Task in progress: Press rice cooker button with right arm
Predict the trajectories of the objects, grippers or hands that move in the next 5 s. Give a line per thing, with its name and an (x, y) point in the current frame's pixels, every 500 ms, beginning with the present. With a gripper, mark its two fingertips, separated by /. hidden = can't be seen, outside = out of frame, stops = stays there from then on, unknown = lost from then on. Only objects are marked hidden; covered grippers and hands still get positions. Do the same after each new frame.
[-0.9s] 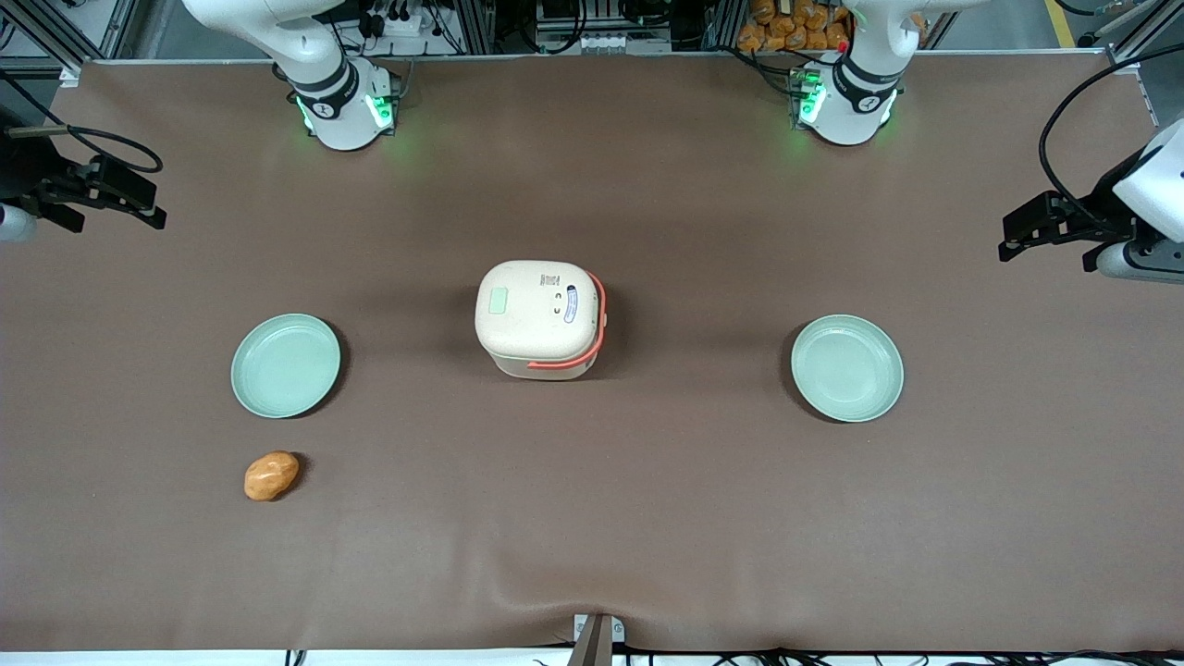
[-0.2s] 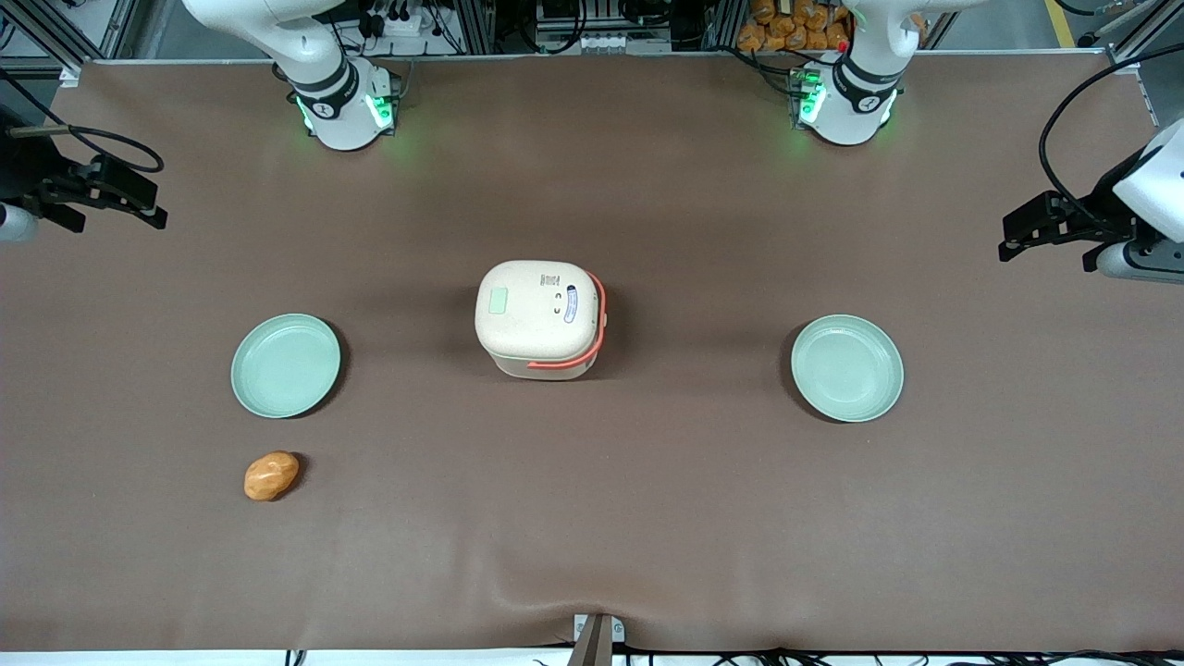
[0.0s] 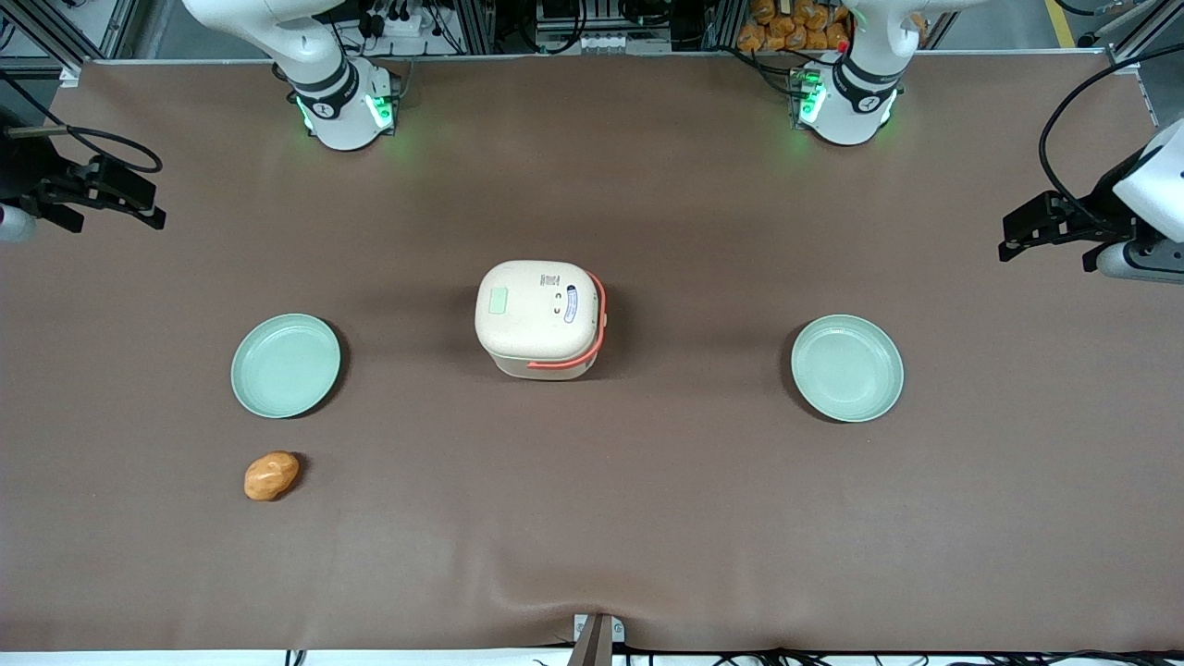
gripper: (86, 226)/(161, 222) (96, 233)/(172, 228) (173, 250)/(223, 242) (259, 259)/(260, 259) (363, 276)/(364, 276) (402, 277)/(403, 277) (428, 273)/(428, 273) (427, 271)/(428, 271) (409, 255)/(409, 255) (409, 257)/(410, 257) (418, 253)/(419, 253)

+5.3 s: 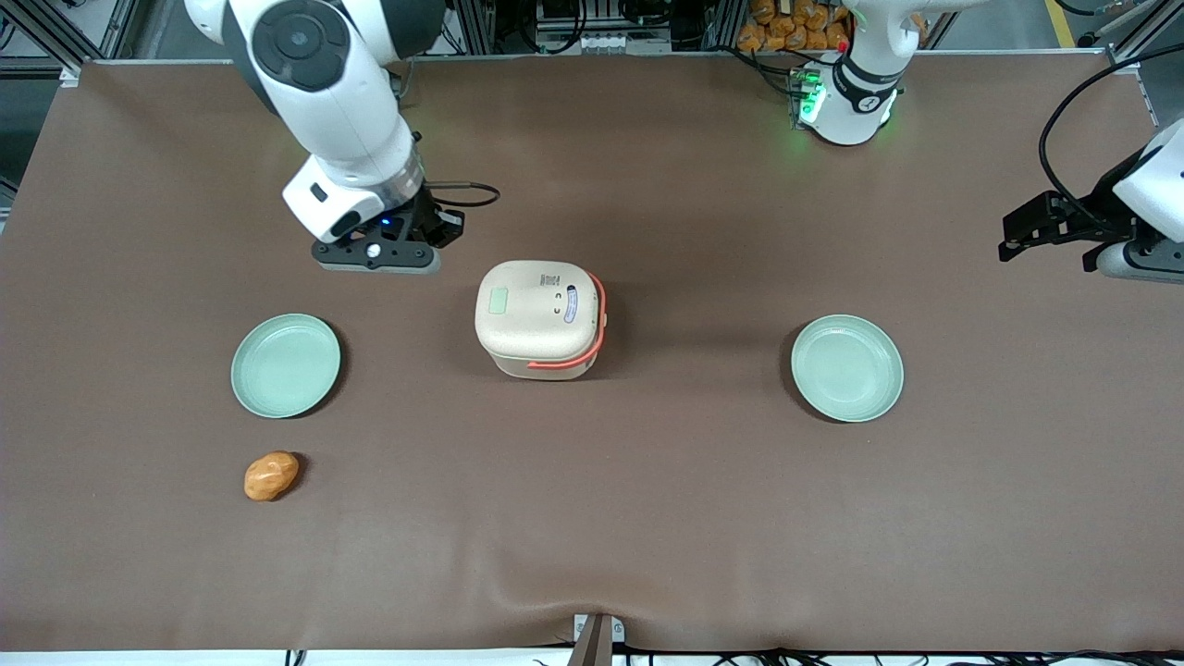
gripper: (429, 254)/(429, 254) (471, 271)/(471, 271) (498, 287)/(499, 287) (497, 297)/(498, 297) (491, 299)/(492, 299) (492, 299)/(493, 299) (496, 301)/(496, 302) (496, 301)/(496, 301) (428, 274)/(445, 275) (250, 257)/(320, 260) (105, 241)/(178, 251)

